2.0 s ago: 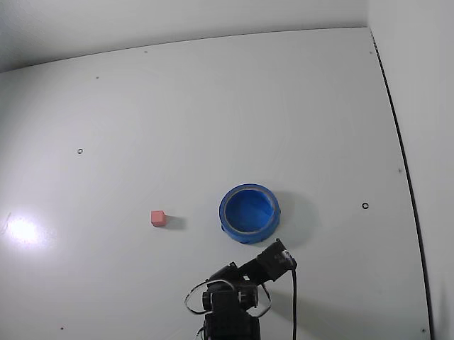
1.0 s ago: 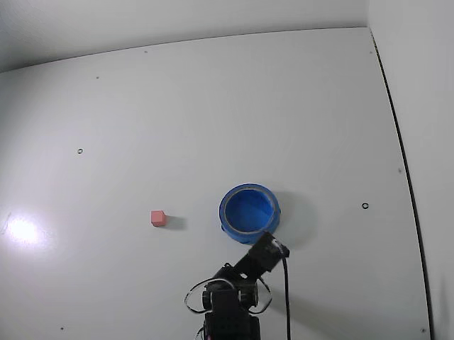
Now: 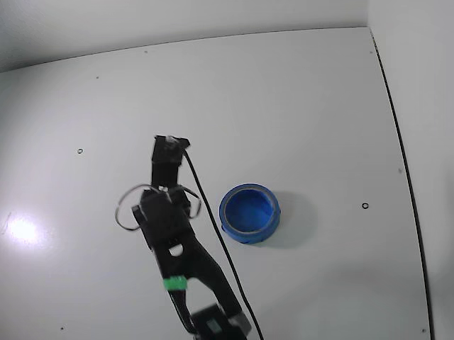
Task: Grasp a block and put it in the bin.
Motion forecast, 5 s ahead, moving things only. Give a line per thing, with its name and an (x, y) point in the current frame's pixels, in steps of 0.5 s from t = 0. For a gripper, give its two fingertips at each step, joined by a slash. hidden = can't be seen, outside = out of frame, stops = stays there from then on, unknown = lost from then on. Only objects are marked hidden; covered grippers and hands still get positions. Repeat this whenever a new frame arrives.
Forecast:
gripper: (173, 211)/(147, 200) (166, 206)/(142, 196) (171, 215)/(148, 205) (172, 217)/(159, 211) (169, 211)/(162, 208) (201, 177)/(195, 170) (260, 205)/(256, 197) (269, 209)/(264, 201) (269, 209)/(261, 193) (267, 190)/(266, 187) (250, 175)/(250, 174)

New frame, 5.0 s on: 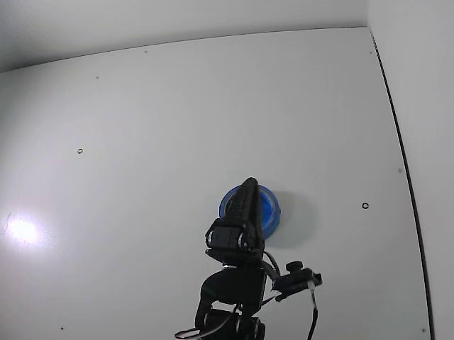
gripper: (250, 175)/(250, 174) (257, 212)/(257, 210) (245, 263)/(244, 262) (239, 271)/(239, 271) stops

